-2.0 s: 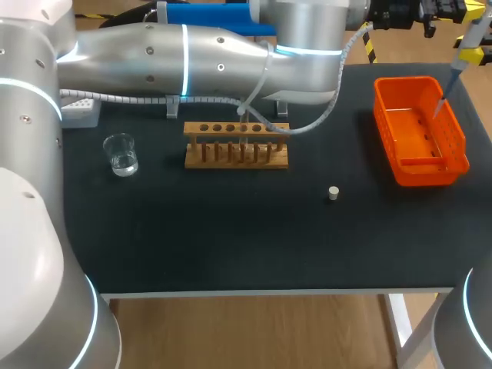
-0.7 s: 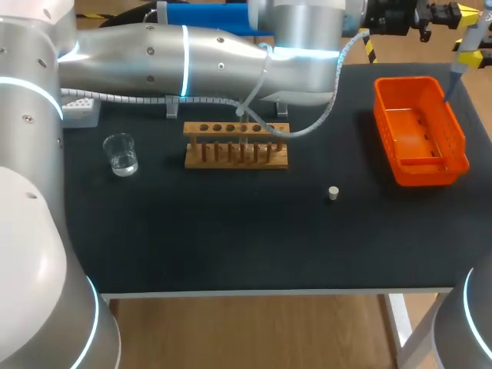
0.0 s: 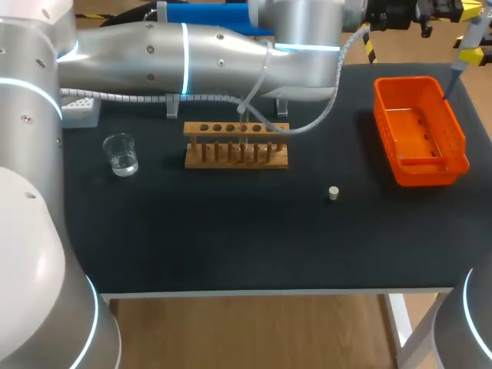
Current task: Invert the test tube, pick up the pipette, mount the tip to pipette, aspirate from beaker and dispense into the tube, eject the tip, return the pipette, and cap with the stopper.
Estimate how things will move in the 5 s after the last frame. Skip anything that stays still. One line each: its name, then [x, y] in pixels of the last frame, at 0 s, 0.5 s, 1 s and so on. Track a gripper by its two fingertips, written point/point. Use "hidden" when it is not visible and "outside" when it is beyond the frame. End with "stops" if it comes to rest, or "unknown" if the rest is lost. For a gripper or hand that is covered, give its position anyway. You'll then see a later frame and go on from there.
white and blue pipette: [469, 46] [470, 45] [470, 45] [470, 45] [470, 45] [470, 45] [470, 45] [459, 46] [419, 55] [363, 67] [321, 70]
robot's left gripper: [483, 6]/[483, 6] outside outside [368, 5]/[377, 33] [304, 31]/[310, 63] [268, 45]/[273, 75] stops
robot's right gripper: [457, 53]/[453, 45] [457, 51]/[453, 43] [457, 51]/[453, 43] [457, 51]/[453, 43] [457, 51]/[453, 43] [457, 51]/[453, 43] [457, 51]/[453, 43] [456, 53]/[452, 45] [401, 68]/[397, 60] [346, 77]/[342, 69] [305, 81]/[301, 73]

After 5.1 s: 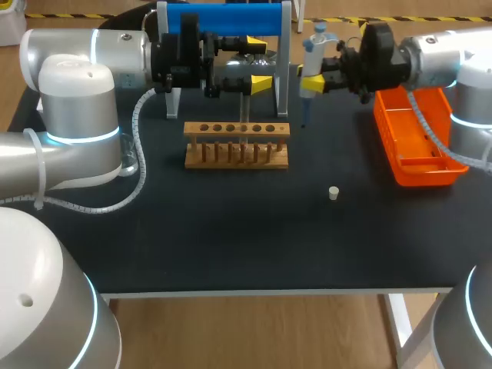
white and blue pipette: [313, 71] [287, 71] [269, 72] [263, 72] [263, 72] [262, 74] stops
robot's left gripper: [268, 48]/[272, 77] [268, 48]/[272, 77] [268, 48]/[272, 77] [268, 48]/[272, 77] [268, 54]/[270, 69] stops
robot's right gripper: [297, 81]/[294, 73] [273, 81]/[270, 73] [253, 82]/[251, 74] [247, 80]/[246, 71] [247, 81]/[245, 73] [246, 84]/[245, 75] [248, 85]/[245, 73] [276, 85]/[271, 56] [286, 54]/[293, 32] [268, 40]/[279, 19] [254, 33]/[265, 12]

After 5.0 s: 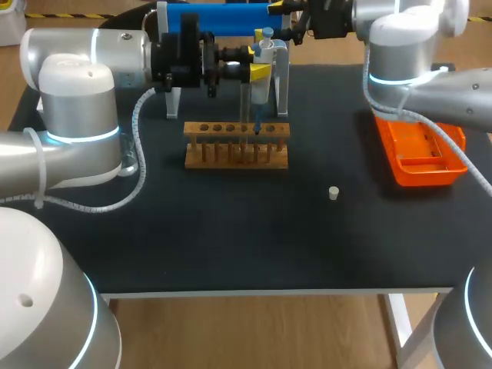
white and blue pipette: [262, 78] [262, 78] [262, 78] [249, 72] [200, 65] [166, 54] [161, 45] [167, 36] [174, 28] [182, 26] [184, 28]
robot's left gripper: [269, 58]/[270, 66] [269, 58]/[270, 66] [269, 58]/[270, 66] [260, 53]/[262, 61] [203, 48]/[207, 55] [159, 36]/[165, 41] [156, 25]/[163, 30] [163, 16]/[171, 19] [171, 5]/[180, 8] [179, 3]/[189, 5] [179, 8]/[189, 9]

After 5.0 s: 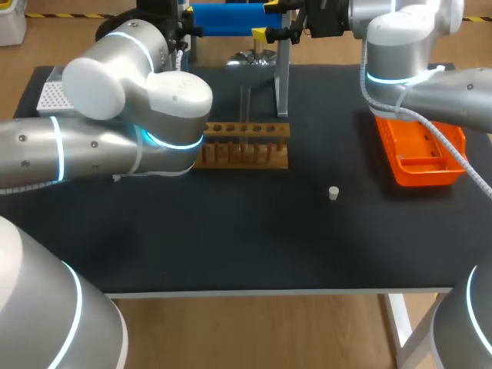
white and blue pipette: [184, 28] [187, 28] [189, 28] [188, 29] [188, 31] [188, 34] stops
robot's left gripper: [179, 8]/[189, 9] [182, 9]/[192, 10] [184, 10]/[194, 11] [182, 12]/[192, 13] [181, 16]/[191, 16] [181, 18]/[191, 19] [180, 17]/[189, 18] [181, 21]/[191, 22] [179, 23]/[197, 24] [171, 13]/[206, 15] outside/[209, 2]

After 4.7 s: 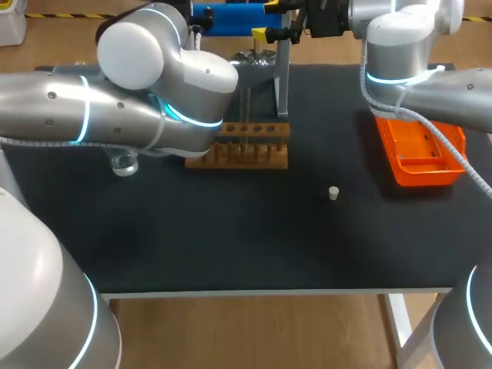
robot's left gripper: [168, 6]/[205, 9] outside/[208, 1] [189, 15]/[218, 37] [204, 41]/[220, 68] [221, 59]/[229, 85] [239, 78]/[246, 102] [247, 86]/[255, 112] [252, 92]/[260, 117] [253, 95]/[260, 121] stops

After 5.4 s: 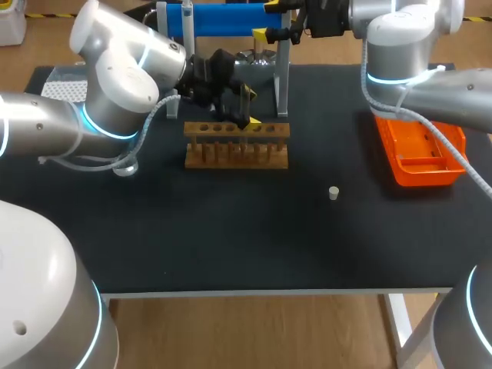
robot's right gripper: [251, 33]/[261, 10] [297, 61]/[308, 35] [347, 130]/[359, 101] [358, 190]/[371, 161] [344, 209]/[360, 182] [334, 212]/[350, 186] [330, 202]/[341, 186] [328, 197]/[338, 184] [324, 197]/[335, 183] stops

